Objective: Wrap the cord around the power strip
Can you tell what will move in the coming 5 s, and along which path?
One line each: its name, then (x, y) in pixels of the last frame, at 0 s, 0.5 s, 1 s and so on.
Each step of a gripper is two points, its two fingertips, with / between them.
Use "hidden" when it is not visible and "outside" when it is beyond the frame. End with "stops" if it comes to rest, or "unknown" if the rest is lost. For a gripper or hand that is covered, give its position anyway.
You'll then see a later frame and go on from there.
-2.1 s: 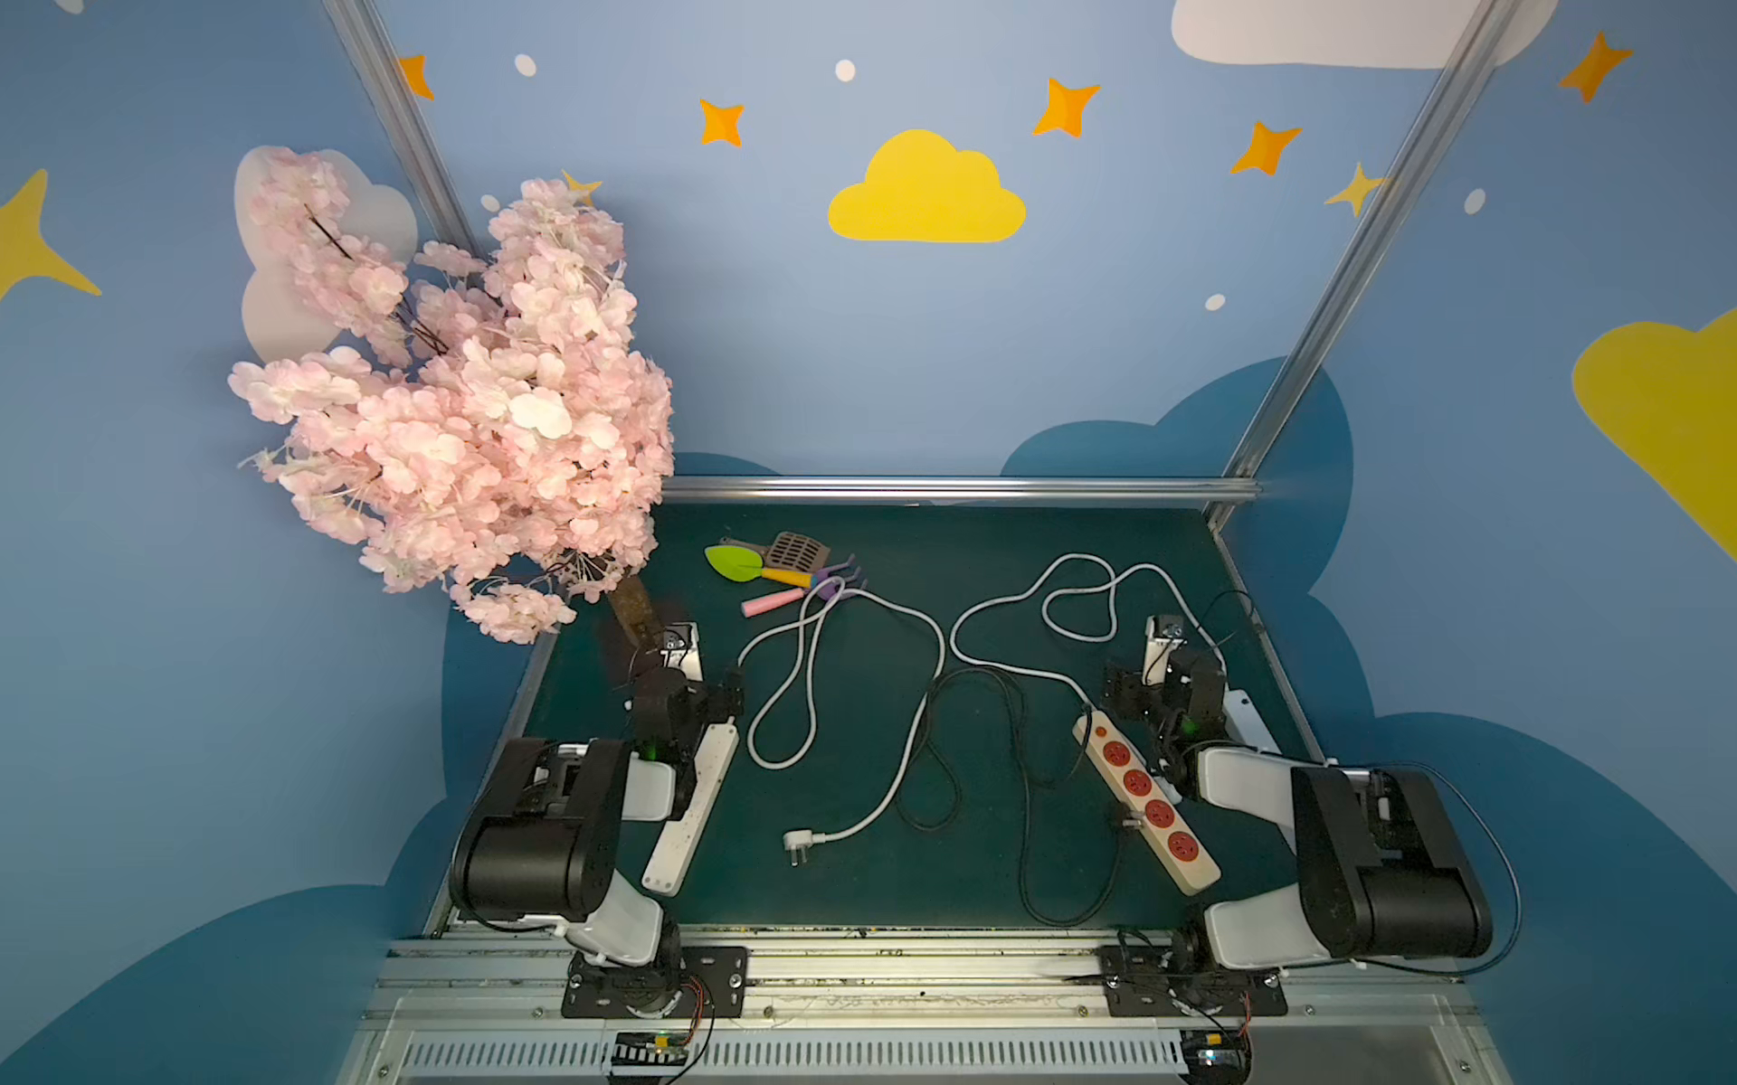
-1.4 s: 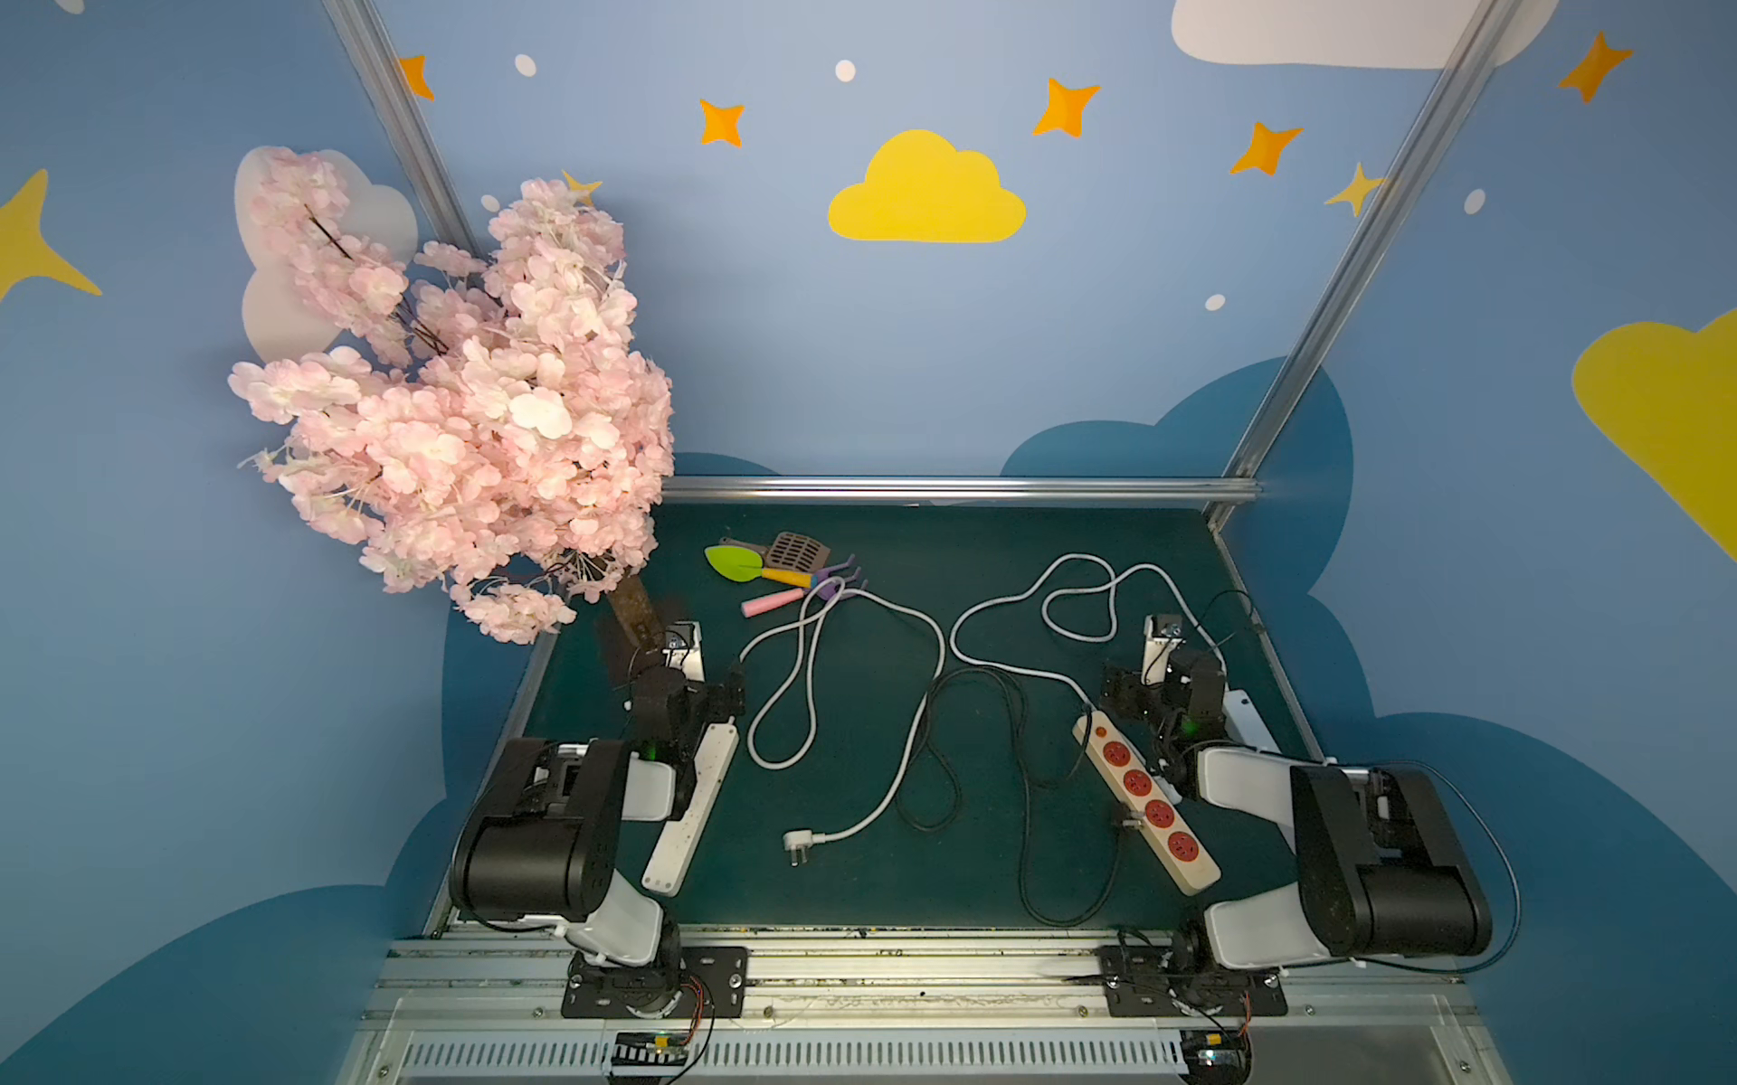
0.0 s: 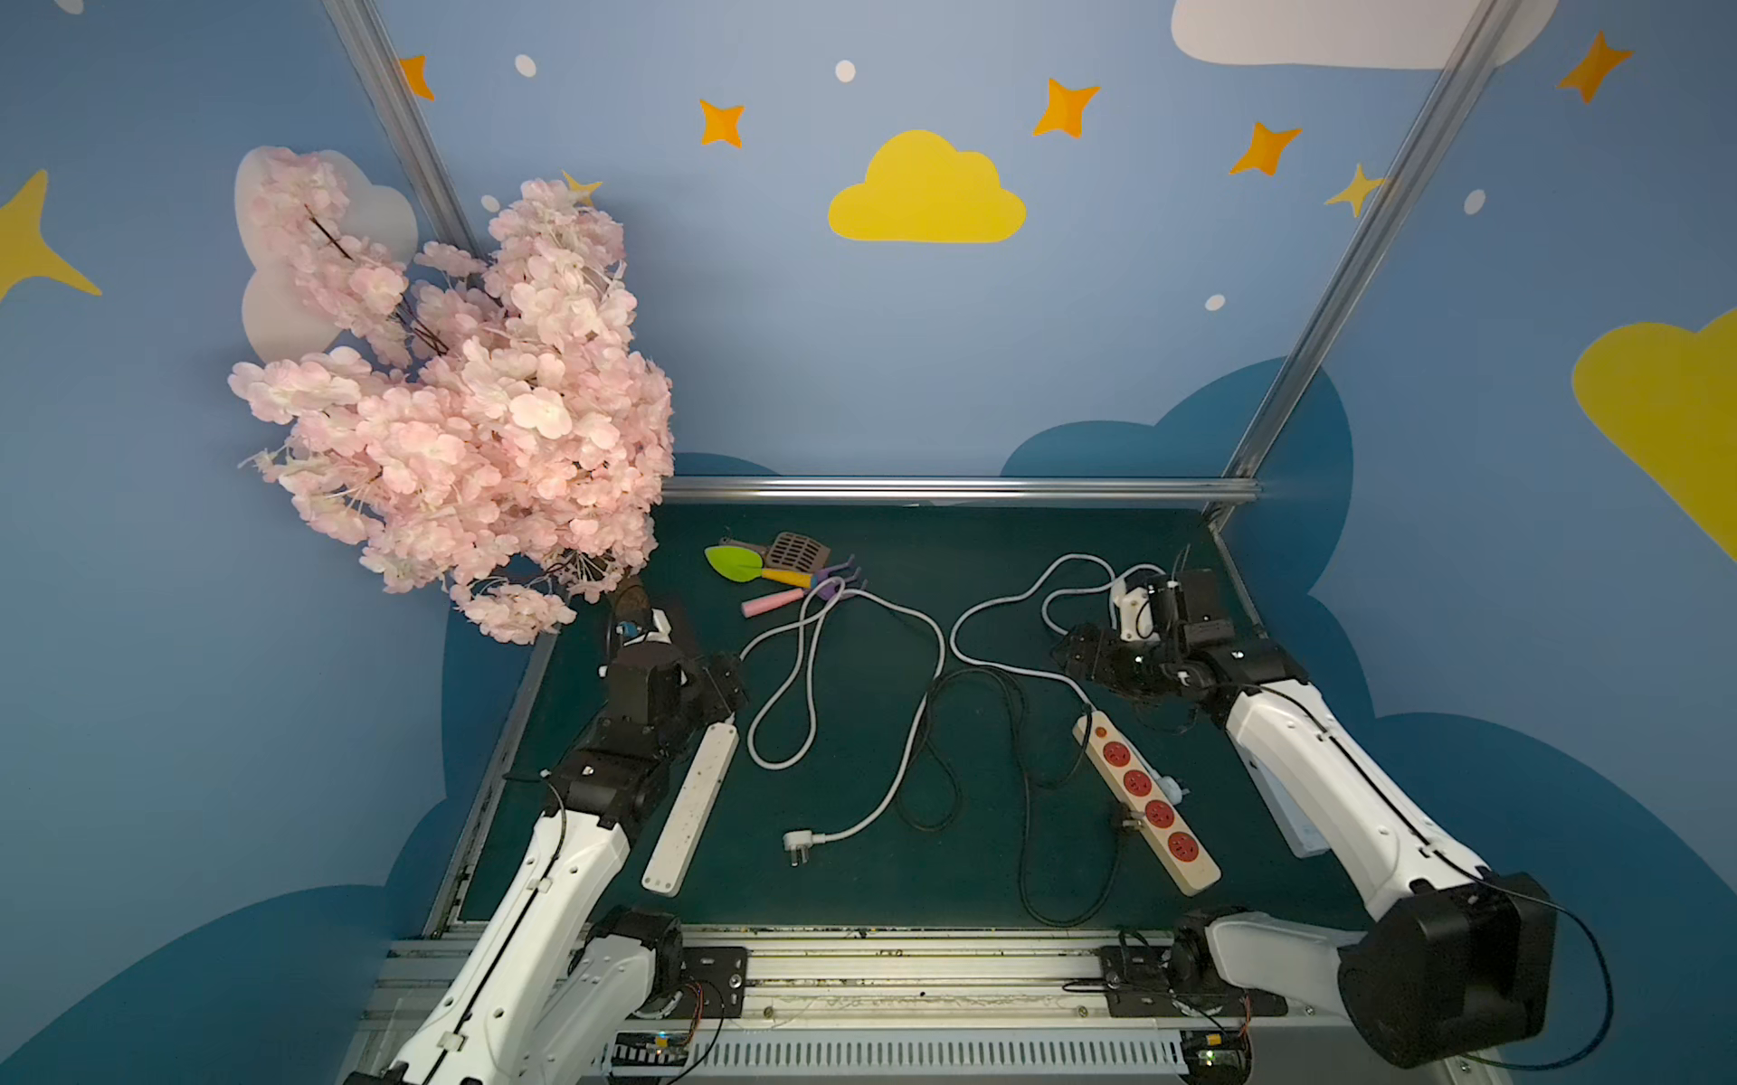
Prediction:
white power strip: (692, 808) (692, 808) (702, 807) (726, 802) (755, 771) (855, 720) (902, 701) (907, 685) (913, 668) (919, 649) (925, 627)
white cord with plug: (841, 689) (841, 689) (843, 688) (848, 685) (852, 684) (861, 690) (865, 691) (869, 690) stops
robot's left gripper: (677, 682)/(734, 659) (692, 776)/(753, 756) (667, 799)/(726, 770) (693, 785)/(731, 772) (728, 742)/(755, 735) (861, 686)/(882, 688) (921, 661)/(942, 670) (934, 645)/(956, 656) (934, 639)/(962, 651) (887, 670)/(927, 713) (866, 650)/(898, 699)
robot's right gripper: (1052, 654)/(1103, 672) (933, 756)/(988, 745) (880, 748)/(933, 738) (954, 702)/(1005, 696) (930, 681)/(983, 673) (900, 598)/(936, 622) (922, 606)/(945, 628) (939, 599)/(960, 620) (945, 592)/(958, 605) (959, 579)/(968, 593) (964, 577)/(973, 591)

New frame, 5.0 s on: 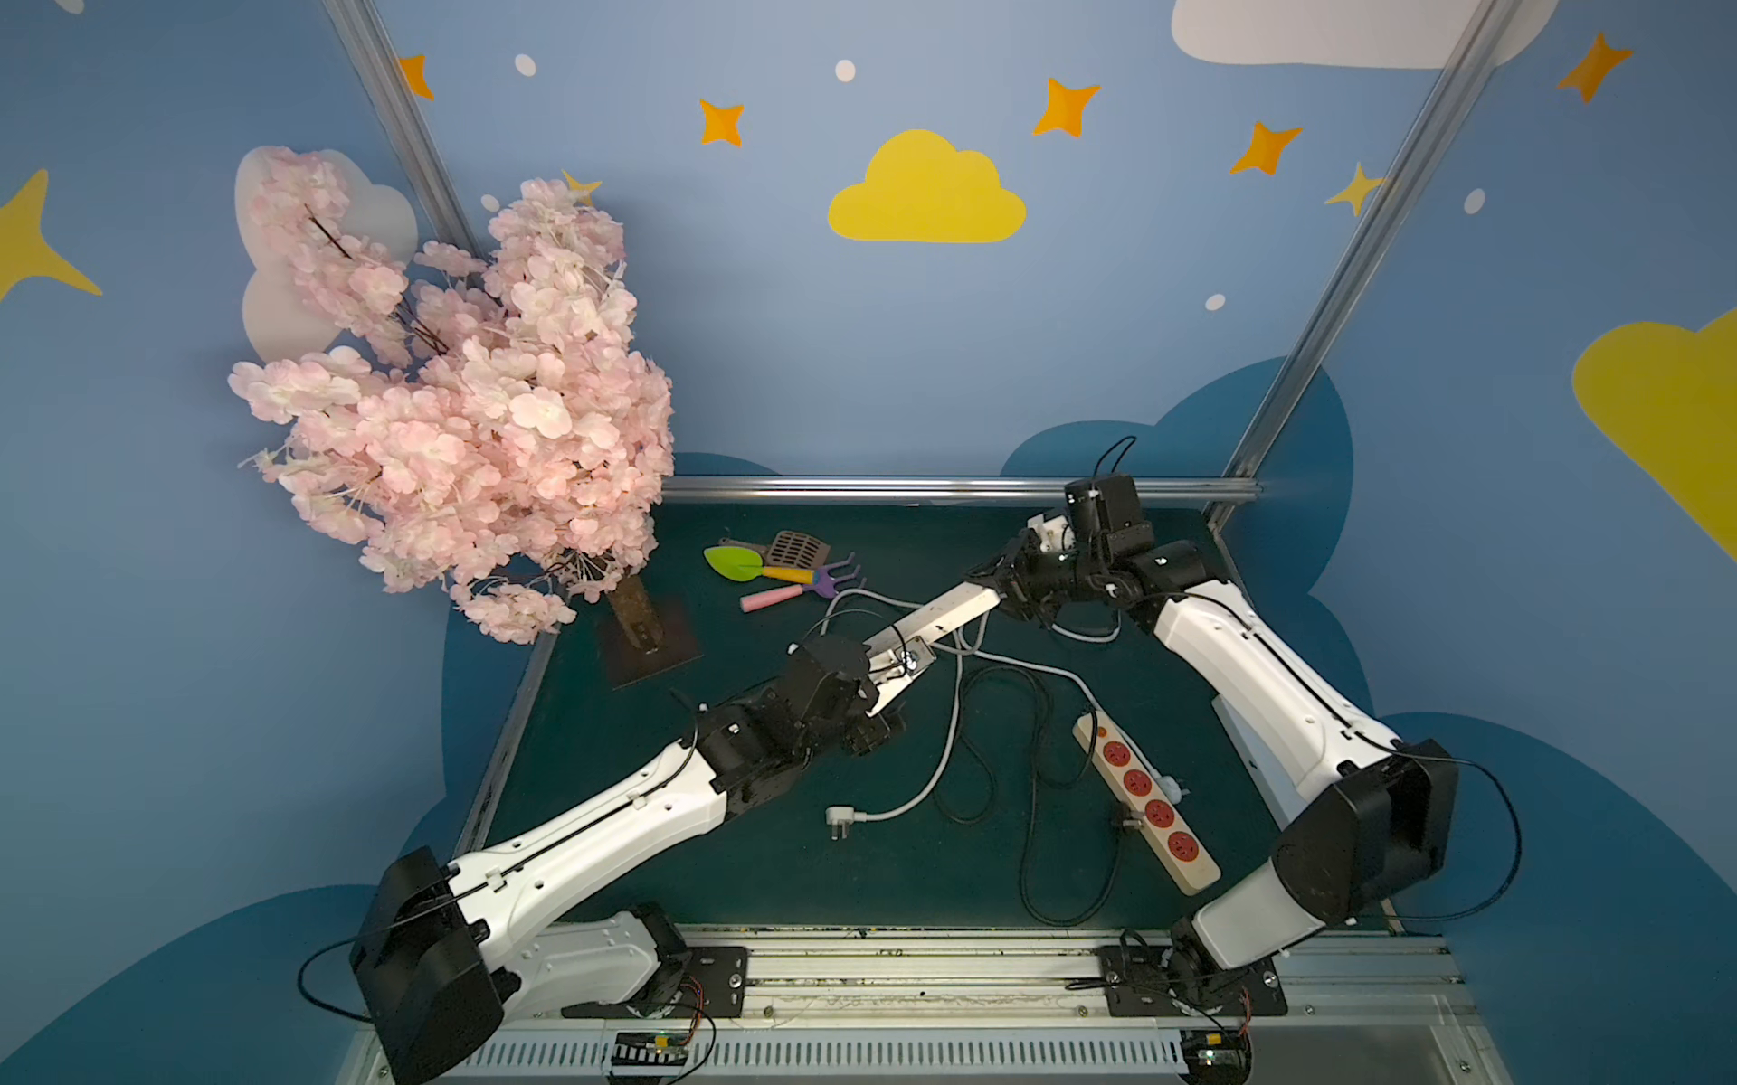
white power strip: (925, 627) (939, 621) (936, 621) (909, 577) (899, 560) (914, 582) (927, 599) (939, 610) (944, 602) (942, 574) (930, 534)
white cord with plug: (879, 686) (882, 686) (882, 686) (889, 678) (895, 674) (901, 679) (905, 683) (907, 689) (907, 686) (912, 674) (917, 656)
robot's left gripper: (866, 650)/(898, 699) (875, 637)/(899, 685) (882, 626)/(893, 648) (881, 619)/(889, 630) (873, 565)/(887, 576) (894, 603)/(907, 611) (922, 612)/(934, 622) (900, 618)/(922, 633) (916, 628)/(931, 639) (904, 598)/(916, 604) (909, 576)/(922, 581)
robot's right gripper: (964, 577)/(973, 591) (975, 574)/(983, 588) (975, 575)/(982, 590) (997, 511)/(1011, 553) (1016, 594)/(1051, 607) (999, 510)/(1025, 524) (965, 536)/(988, 567) (970, 544)/(981, 564) (972, 537)/(981, 557) (1025, 517)/(1049, 545) (988, 576)/(1031, 581)

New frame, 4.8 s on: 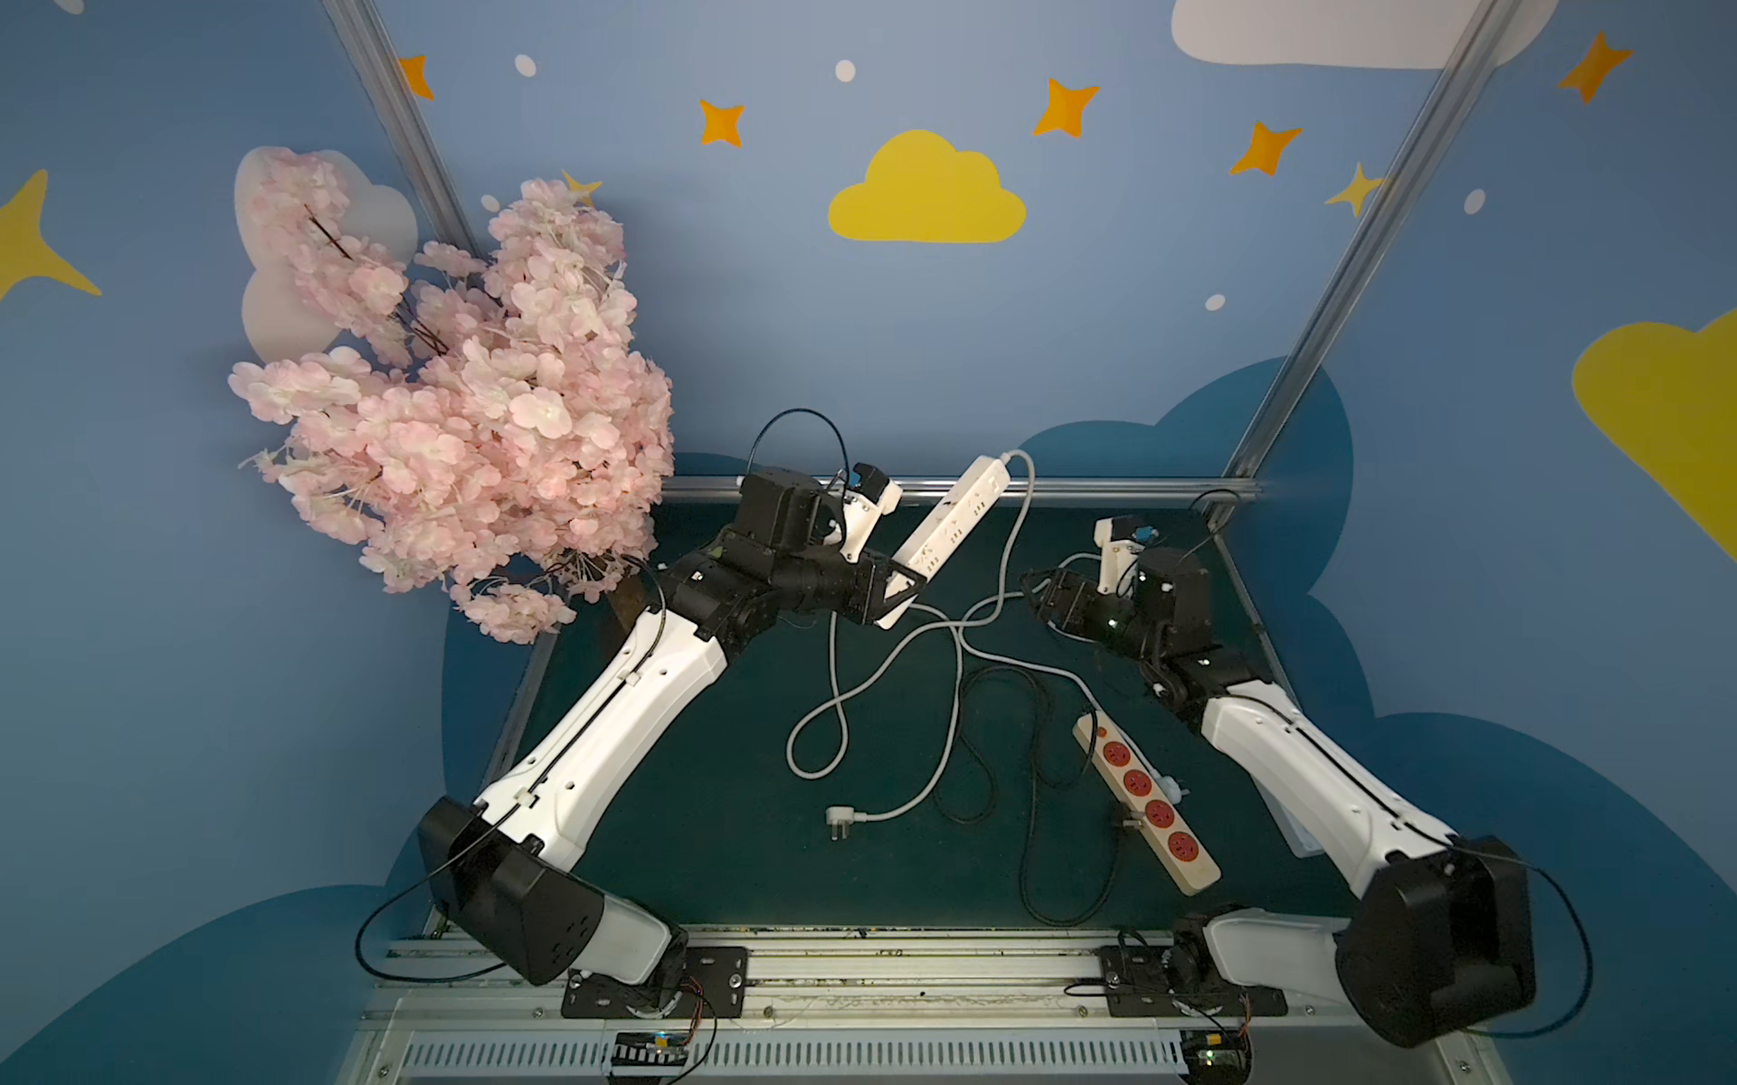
white power strip: (939, 540) (917, 526) (895, 558) (896, 604) (926, 630) (907, 561) (914, 576) (932, 582) stops
white cord with plug: (917, 659) (917, 651) (902, 673) (898, 697) (919, 699) (919, 679) stops
robot's left gripper: (907, 576)/(919, 581) (891, 564)/(903, 565) (868, 557)/(881, 559) (865, 621)/(876, 630) (890, 652)/(896, 665) (856, 565)/(868, 573) (889, 592)/(899, 605) (914, 586)/(923, 600) (906, 573)/(940, 619) (912, 608)/(943, 642) (902, 603)/(931, 627)
robot's right gripper: (1020, 577)/(1061, 589) (985, 560)/(989, 559) (943, 604)/(945, 603) (968, 634)/(969, 631) (1015, 548)/(1016, 545) (987, 581)/(1004, 566) (951, 524)/(987, 544) (959, 536)/(975, 559) (980, 542)/(988, 554) (967, 533)/(976, 543) (953, 519)/(961, 528)

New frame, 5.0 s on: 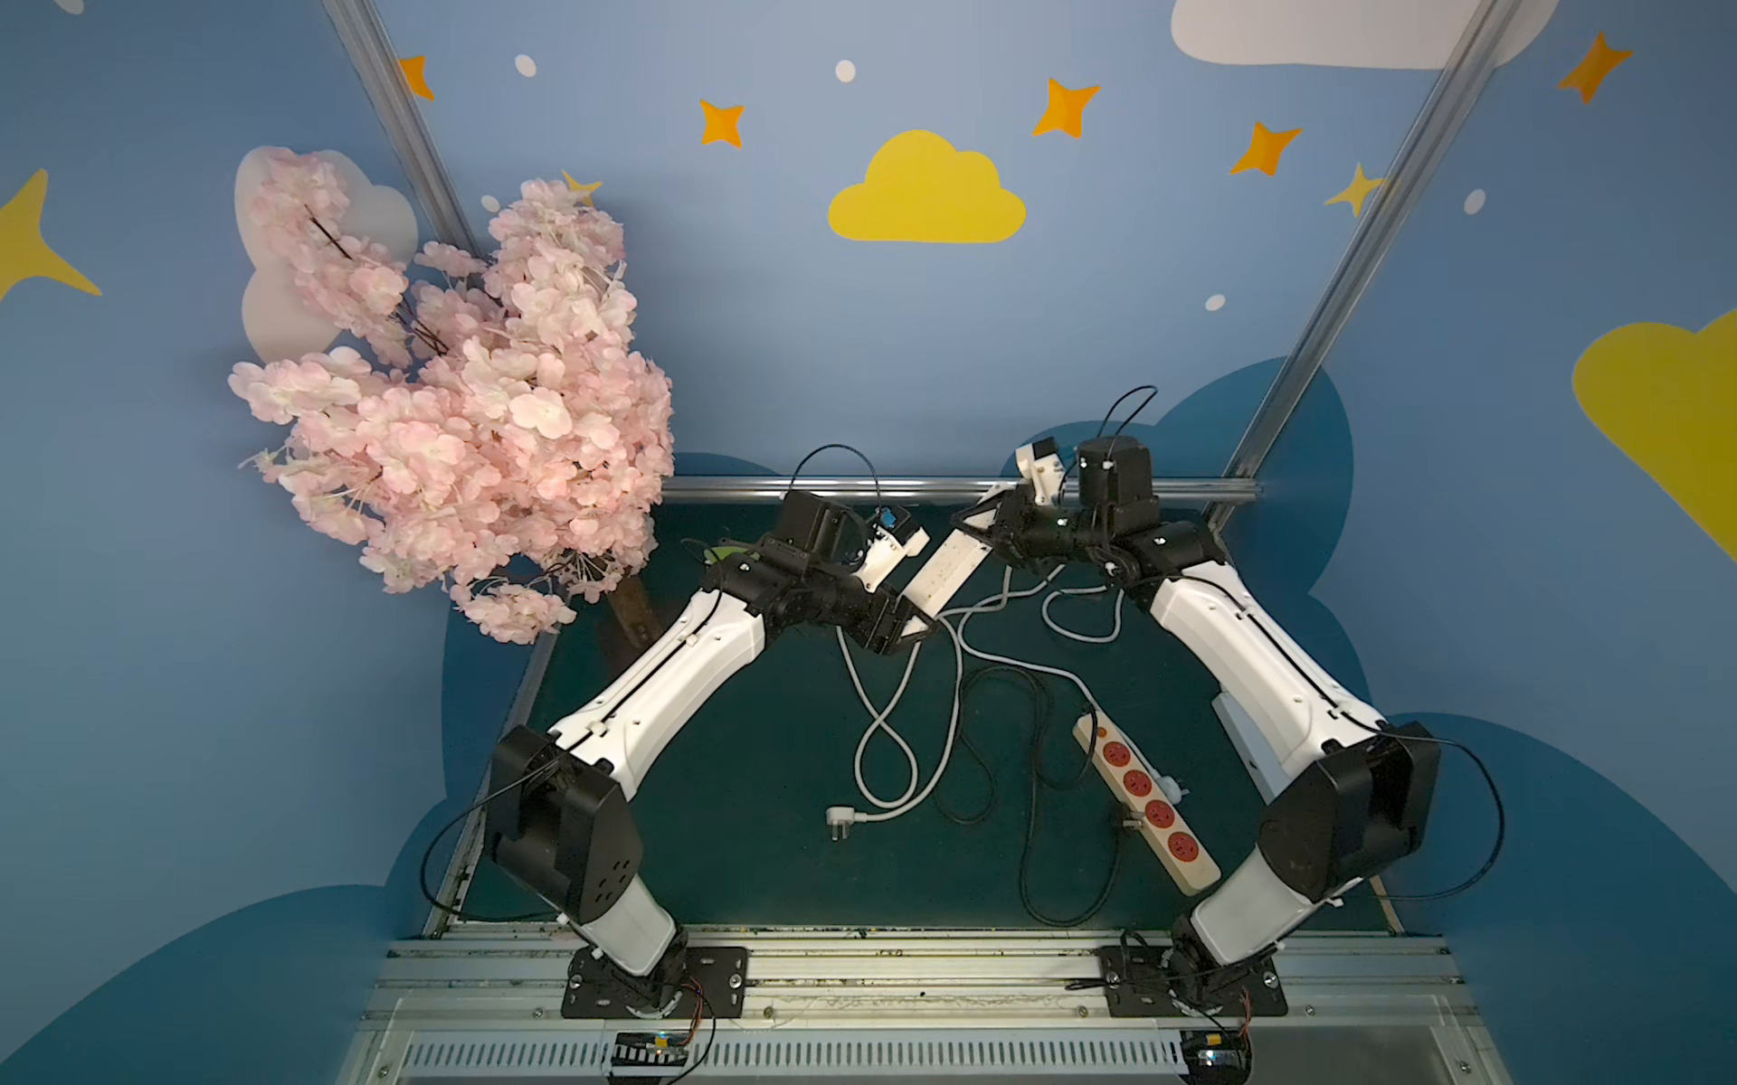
white power strip: (942, 578) (942, 562) (943, 529) (936, 517) (913, 544) (893, 571) (906, 576) (929, 578) (949, 554) (957, 535) (943, 506)
robot's left gripper: (902, 603)/(931, 627) (913, 597)/(930, 611) (905, 549)/(925, 560) (912, 552)/(930, 555) (882, 546)/(901, 549) (875, 578)/(893, 596) (868, 609)/(887, 621) (907, 601)/(926, 618) (883, 551)/(903, 562) (919, 597)/(926, 596) (921, 570)/(924, 569)
robot's right gripper: (953, 519)/(961, 528) (956, 496)/(974, 517) (1011, 546)/(1049, 555) (988, 554)/(1012, 550) (943, 600)/(944, 599) (969, 586)/(970, 583) (957, 569)/(992, 560) (945, 536)/(960, 554) (961, 510)/(966, 518) (954, 482)/(957, 486) (979, 473)/(987, 483)

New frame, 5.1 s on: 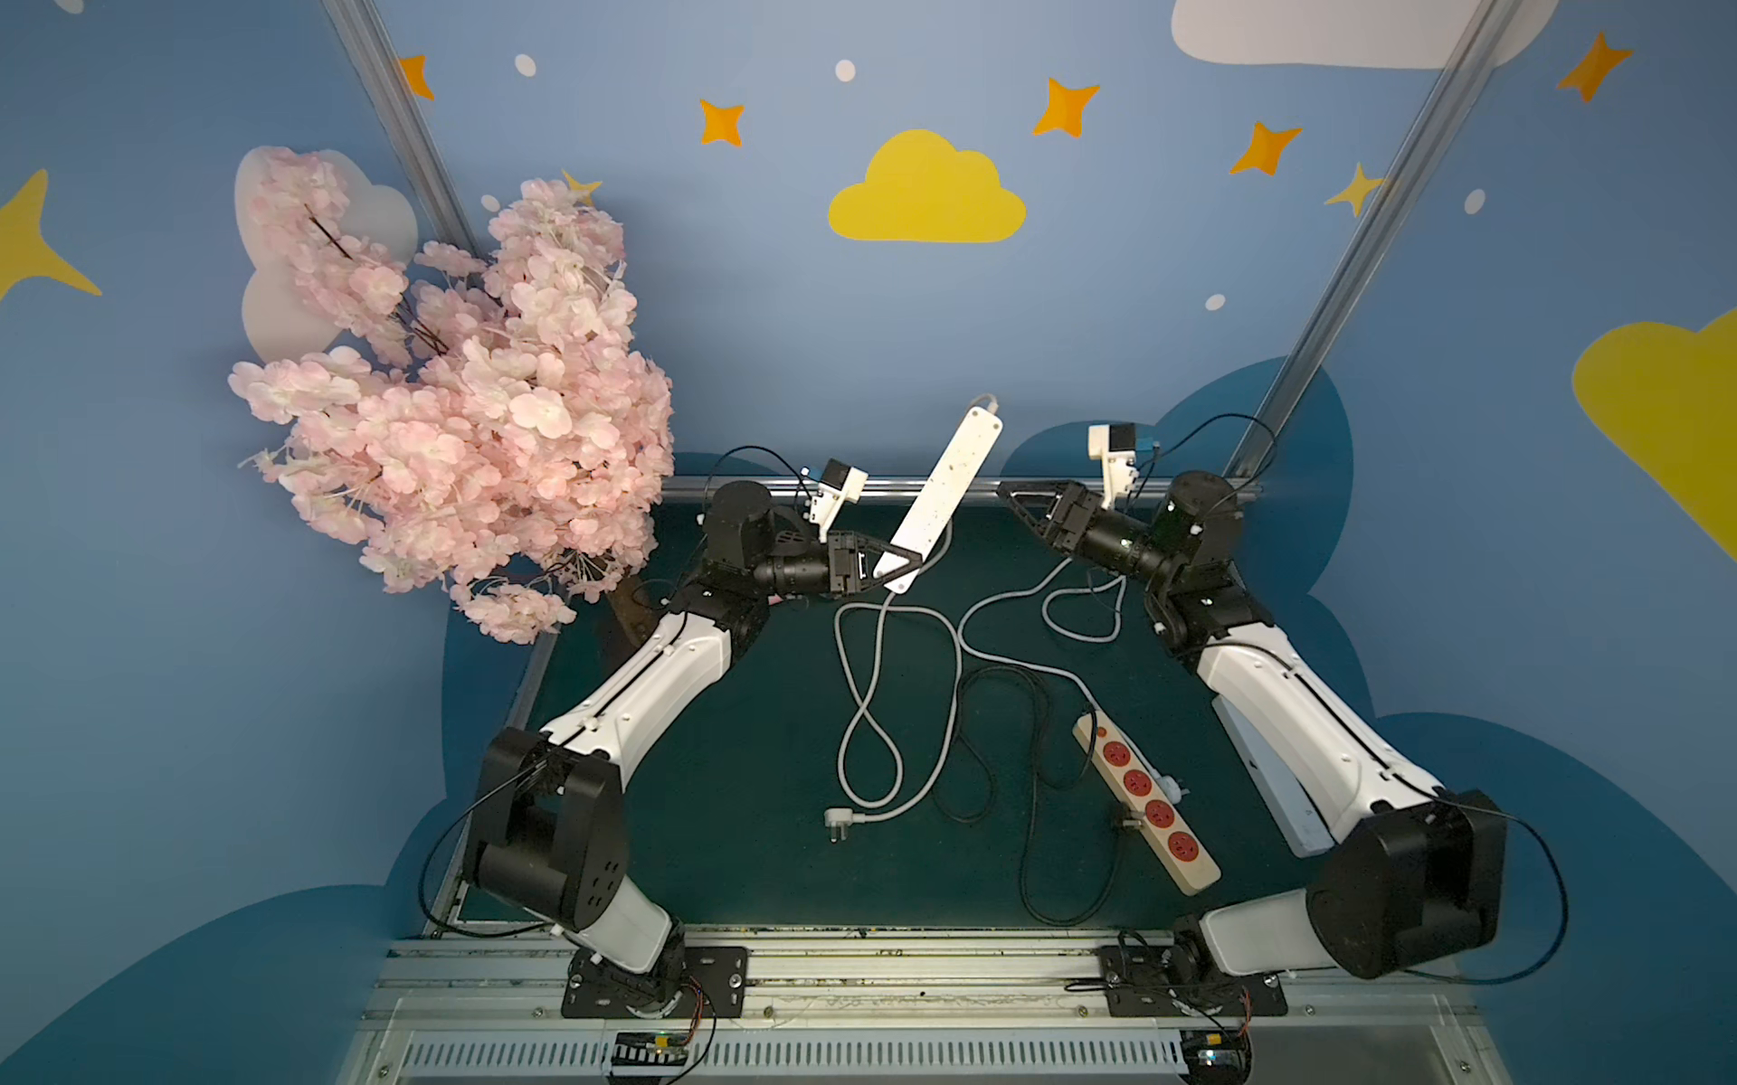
white power strip: (939, 499) (936, 483) (931, 479) (892, 465) (878, 488) (938, 621) (958, 610) (949, 549) (870, 496) (844, 557) (907, 627)
white cord with plug: (904, 646) (901, 640) (901, 640) (897, 631) (904, 623) (960, 647) (983, 632) (963, 629) (906, 629) (894, 647) (930, 661)
robot's left gripper: (915, 561)/(919, 560) (914, 546)/(918, 544) (912, 543)/(917, 541) (862, 518)/(868, 516) (829, 540)/(841, 545) (877, 650)/(882, 662) (901, 650)/(904, 665) (909, 593)/(914, 605) (813, 525)/(824, 531) (802, 584)/(814, 591) (859, 650)/(868, 660)
robot's right gripper: (996, 489)/(1010, 501) (894, 613)/(927, 622) (854, 604)/(881, 612) (889, 628)/(891, 628) (922, 628)/(923, 625) (985, 501)/(987, 499) (1012, 485)/(1013, 483) (964, 524)/(978, 519) (928, 609)/(930, 609) (950, 599)/(952, 597) (977, 523)/(978, 520)

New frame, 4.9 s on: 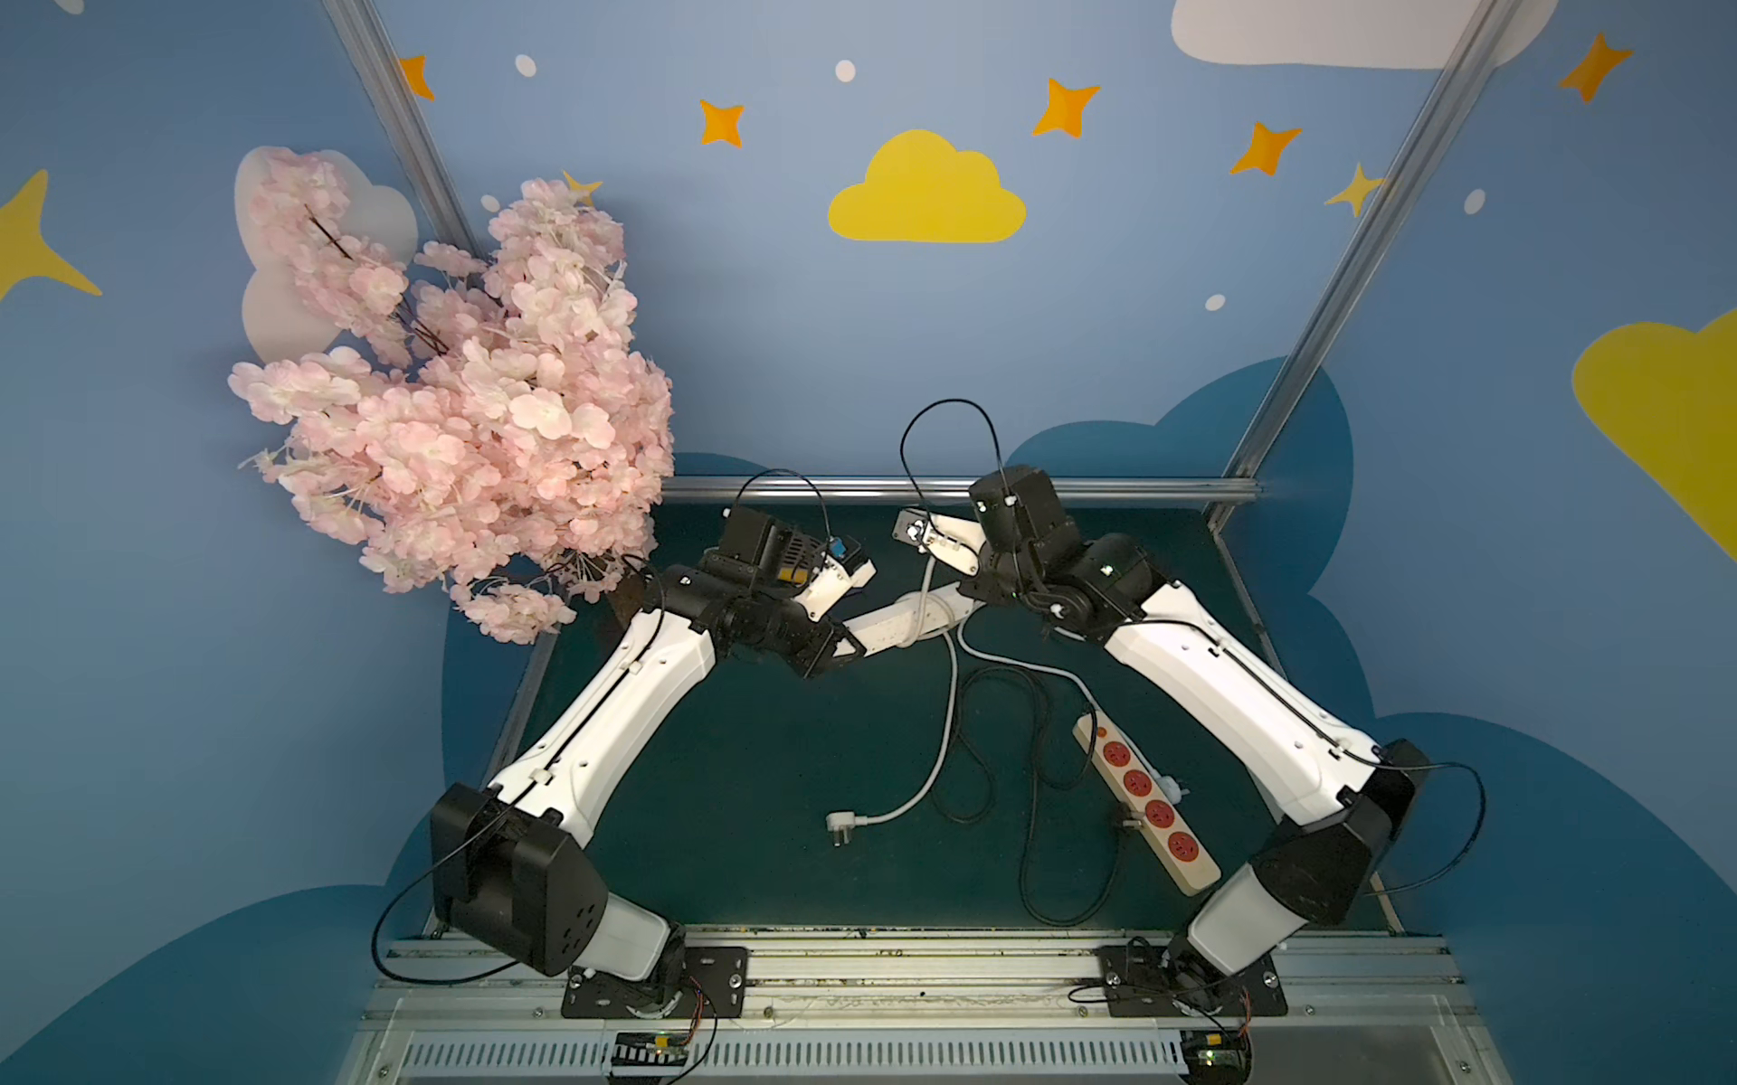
white power strip: (898, 624) (944, 637) (959, 601) (952, 559) (947, 541) (918, 505) (854, 494) (902, 590) (943, 639) (961, 596) (964, 540)
white cord with plug: (923, 665) (957, 646) (959, 628) (945, 609) (939, 604) (922, 607) (904, 626) (946, 635) (975, 637) (978, 623) (972, 608)
robot's left gripper: (848, 643)/(858, 653) (890, 665)/(895, 676) (902, 635)/(904, 645) (897, 593)/(902, 603) (898, 585)/(904, 594) (876, 538)/(885, 544) (817, 539)/(830, 545) (875, 646)/(883, 658) (883, 655)/(889, 669) (907, 617)/(911, 628) (909, 572)/(914, 582)
robot's right gripper: (973, 536)/(974, 533) (993, 529)/(996, 521) (997, 525)/(1017, 513) (971, 557)/(997, 560) (930, 498)/(955, 503) (923, 590)/(925, 589) (913, 649)/(914, 646) (968, 502)/(970, 499) (1001, 517)/(1002, 515) (988, 523)/(999, 513) (969, 525)/(990, 522)

